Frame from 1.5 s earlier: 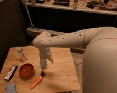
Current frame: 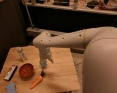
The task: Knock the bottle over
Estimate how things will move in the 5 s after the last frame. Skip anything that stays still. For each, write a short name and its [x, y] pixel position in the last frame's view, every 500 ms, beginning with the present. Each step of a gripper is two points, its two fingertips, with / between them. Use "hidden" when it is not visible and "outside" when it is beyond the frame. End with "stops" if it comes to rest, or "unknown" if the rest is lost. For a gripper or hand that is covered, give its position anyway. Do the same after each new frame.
robot's right gripper: [41, 62]/[53, 61] [41, 62]/[53, 61] [41, 62]/[53, 61] [37, 59]/[49, 57] [26, 57]/[39, 54] [15, 56]/[28, 52] [4, 55]/[17, 51] [1, 54]/[8, 52] [5, 53]/[6, 53] [10, 51]/[11, 51] [18, 51]/[19, 51]

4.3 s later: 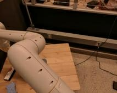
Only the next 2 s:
robot's right gripper: [8, 51]/[9, 51] [14, 52]/[15, 52] [24, 49]/[25, 49] [24, 48]/[25, 48] [20, 48]/[28, 48]

